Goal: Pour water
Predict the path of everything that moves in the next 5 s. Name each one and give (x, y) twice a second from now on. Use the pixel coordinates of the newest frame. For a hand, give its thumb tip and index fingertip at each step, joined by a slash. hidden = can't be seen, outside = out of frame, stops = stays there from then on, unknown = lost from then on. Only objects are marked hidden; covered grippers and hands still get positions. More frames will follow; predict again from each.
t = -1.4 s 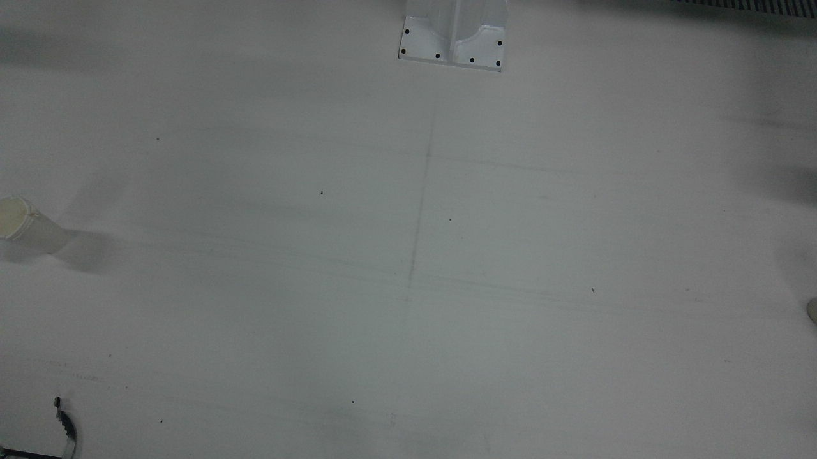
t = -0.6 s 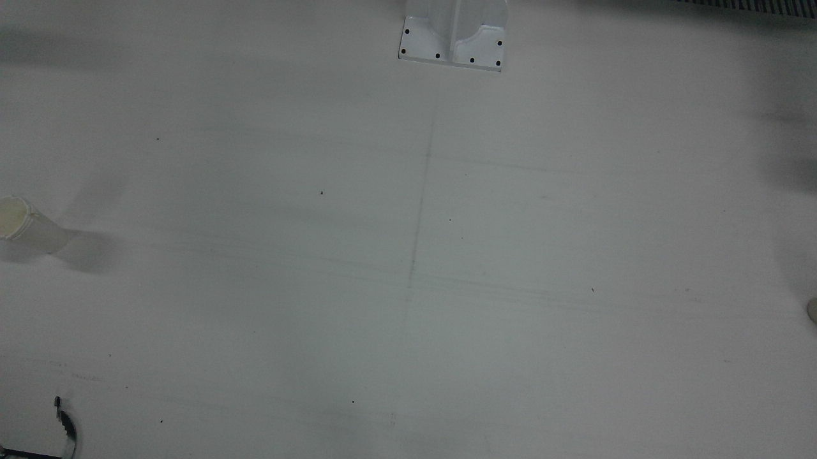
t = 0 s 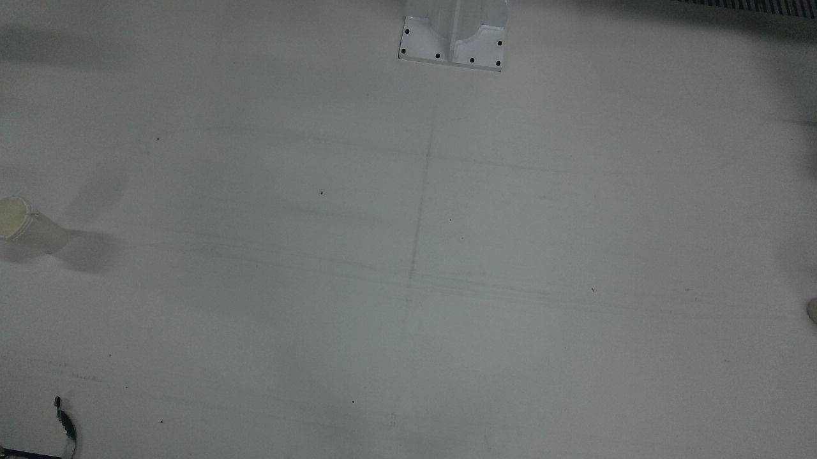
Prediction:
white paper cup: (814, 311) (814, 311) (814, 311) (814, 311) (814, 311) (814, 311) (813, 311) (814, 316) (814, 322) stops

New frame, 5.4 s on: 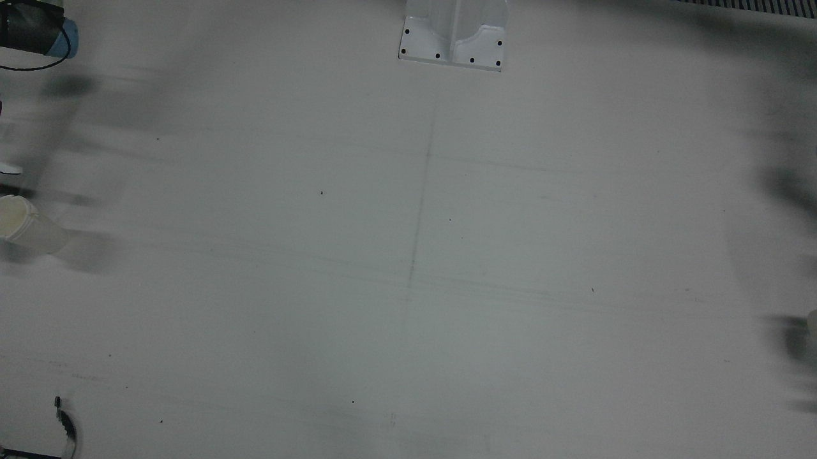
white paper cup: (29, 226) (34, 228) (39, 231) (45, 233) hidden hidden hidden (139, 81) (272, 107) hidden hidden
white paper cup: (814, 325) hidden hidden hidden hidden hidden (589, 247) (441, 179) (414, 164) (513, 194) (646, 237)
left robot hand: (20, 171)/(0, 217) (40, 189)/(17, 229) (60, 208)/(35, 241) (80, 226)/(52, 253) outside outside outside (120, 27)/(150, 90) (282, 77)/(313, 128) outside outside
right robot hand: outside outside outside outside outside outside (578, 218)/(566, 255) (452, 155)/(405, 185) (428, 142)/(378, 169) outside outside

